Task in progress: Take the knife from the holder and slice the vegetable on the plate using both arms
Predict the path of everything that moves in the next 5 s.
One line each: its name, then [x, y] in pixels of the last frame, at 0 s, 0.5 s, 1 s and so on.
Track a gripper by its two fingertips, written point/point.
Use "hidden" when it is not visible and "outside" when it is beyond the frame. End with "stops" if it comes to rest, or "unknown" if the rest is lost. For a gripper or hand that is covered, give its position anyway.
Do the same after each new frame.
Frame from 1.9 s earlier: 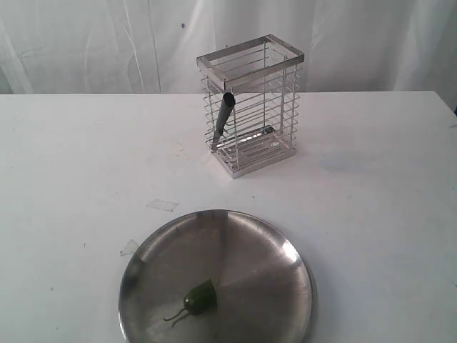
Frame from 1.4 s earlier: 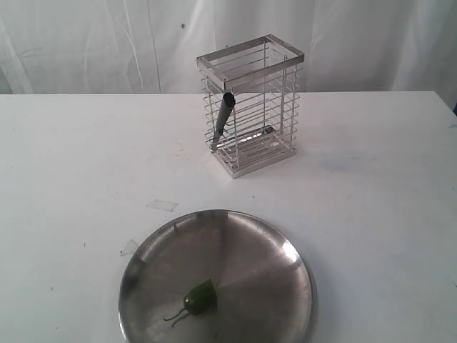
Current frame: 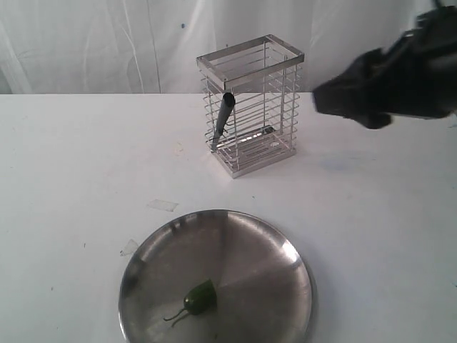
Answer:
black knife: [223, 121] [223, 121] [223, 121] [223, 121] [218, 124] [221, 113] [238, 83] [262, 63] [326, 137] [340, 189] [323, 207]
robot's right gripper: [312, 102]/[352, 89] [221, 100]/[253, 87] [212, 113]/[241, 100] [211, 119]/[235, 108] [218, 109]/[229, 104] [222, 92]/[233, 86] [242, 56]/[254, 50] [277, 23]/[292, 16] [354, 112]/[371, 104] [380, 210]/[394, 202] [362, 211]/[376, 199]

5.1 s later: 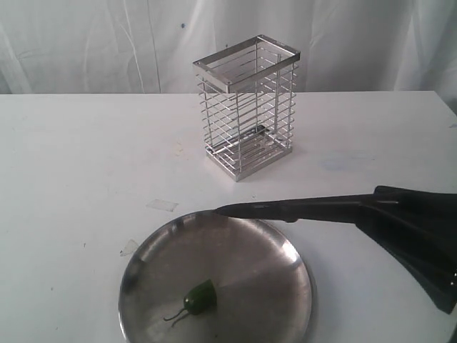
black knife: [318, 209] [307, 195] [290, 160] [236, 122] [221, 126] [213, 144] [218, 154] [238, 174] [301, 241] [277, 189] [280, 188]
robot's left gripper: outside outside [116, 261]/[118, 262] [190, 171]/[192, 172] [195, 155]/[197, 157] [195, 137]/[198, 138] [199, 142]/[202, 143] [198, 154]/[201, 155] [199, 154]/[202, 156] [194, 174]/[225, 218] [179, 172]/[197, 233]
robot's right gripper: [356, 217]/[370, 204] [348, 218]/[362, 201] [359, 140]/[374, 124] [256, 108]/[274, 98] [240, 141]/[258, 130] [237, 219]/[255, 203] [239, 235]/[257, 220] [276, 230]/[291, 220] [317, 251]/[332, 241] [297, 199]/[312, 189] [300, 202]/[314, 186]

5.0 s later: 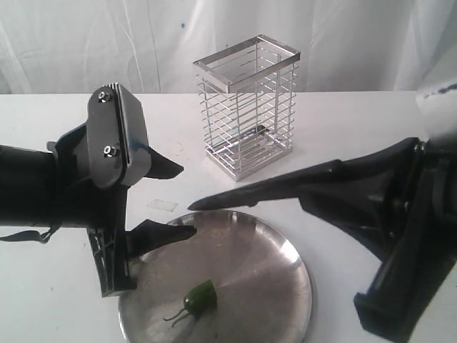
black knife: [280, 188] [264, 204] [255, 215] [258, 220] [248, 234] [216, 255] [213, 262] [215, 258] [215, 257] [213, 255] [212, 250]
robot's left gripper: [179, 172]/[197, 233] [187, 186]/[201, 251] [191, 200]/[200, 244] [198, 236]/[199, 248] [172, 244]/[172, 249] [139, 257]/[139, 262] [140, 266]/[139, 271] [143, 261]/[143, 266] [142, 263]/[141, 268] [141, 262]/[141, 267] [131, 215]/[133, 258]
robot's right gripper: [300, 202]/[314, 186] [291, 217]/[301, 193] [291, 229]/[301, 203] [291, 229]/[300, 203] [388, 275]/[396, 234] [331, 274]/[330, 213] [274, 291]/[267, 235] [253, 278]/[246, 228] [250, 268]/[244, 228] [244, 260]/[241, 242] [281, 270]/[285, 253]

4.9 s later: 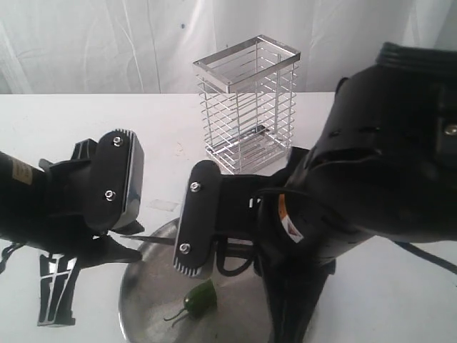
black knife: [208, 246] [225, 269] [231, 282] [229, 282] [226, 277] [223, 273] [223, 272] [223, 272] [223, 272] [226, 274] [230, 275]
robot's left gripper: [136, 228]/[137, 261] [116, 196]/[137, 234] [111, 197]/[144, 214] [128, 205]/[161, 219] [133, 212]/[166, 222] [150, 264]/[173, 298] [167, 269]/[188, 305] [179, 275]/[200, 313] [194, 280]/[209, 304] [188, 291]/[212, 301] [177, 295]/[203, 297]
robot's right gripper: [267, 269]/[270, 251] [328, 342]/[337, 326] outside outside outside outside/[268, 337] [252, 338]/[264, 329] [247, 333]/[260, 324] [247, 332]/[260, 323] [250, 334]/[263, 325] [250, 334]/[263, 324]

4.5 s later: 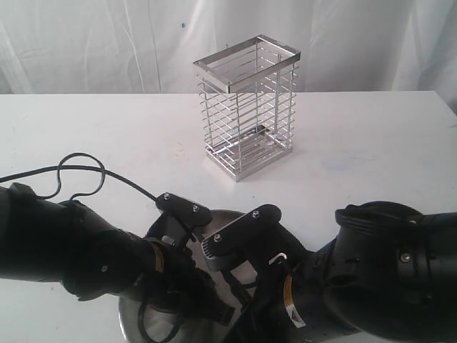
black knife: [226, 274] [230, 275] [235, 275] [239, 275] [228, 284] [216, 281] stops
robot's left gripper: [188, 291]/[212, 301] [177, 295]/[203, 297] [166, 292]/[214, 296] [144, 274]/[193, 290] [117, 232]/[140, 239] [118, 239]/[140, 246] [136, 228]/[161, 233] [153, 249]/[156, 250] [154, 248]/[157, 249] [158, 256]/[161, 257] [161, 255]/[163, 255]
robot's right gripper: [250, 334]/[263, 325] [250, 334]/[263, 324] [256, 336]/[268, 326] [283, 333]/[292, 320] [281, 334]/[288, 318] [269, 322]/[274, 307] stops

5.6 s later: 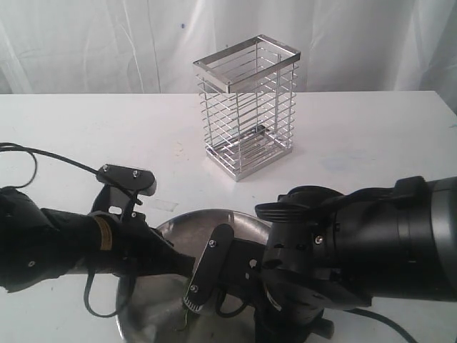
black knife: [221, 286] [218, 287] [216, 289] [216, 289] [218, 290] [218, 291] [219, 292] [220, 293] [218, 293] [211, 291] [203, 290]
green chili pepper: [192, 297] [188, 299] [185, 300] [186, 300] [190, 302] [191, 303] [192, 304] [194, 305] [194, 304] [188, 301] [183, 301]
robot's left gripper: [168, 252]/[171, 252] [164, 246]/[166, 246] [159, 261]/[162, 262] [167, 277]/[169, 277] [168, 275]/[171, 276] [166, 264]/[169, 265] [170, 277]/[173, 277] [170, 258]/[172, 258] [178, 271]/[180, 272] [159, 265]/[162, 266] [155, 270]/[157, 271]
robot's right gripper: [279, 325]/[284, 310] [274, 336]/[279, 321] [272, 337]/[278, 322] [271, 337]/[277, 322] [278, 339]/[283, 324] [279, 339]/[284, 324] [280, 340]/[286, 325] [280, 340]/[286, 325] [283, 341]/[288, 326] [269, 332]/[275, 317] [264, 328]/[269, 314]

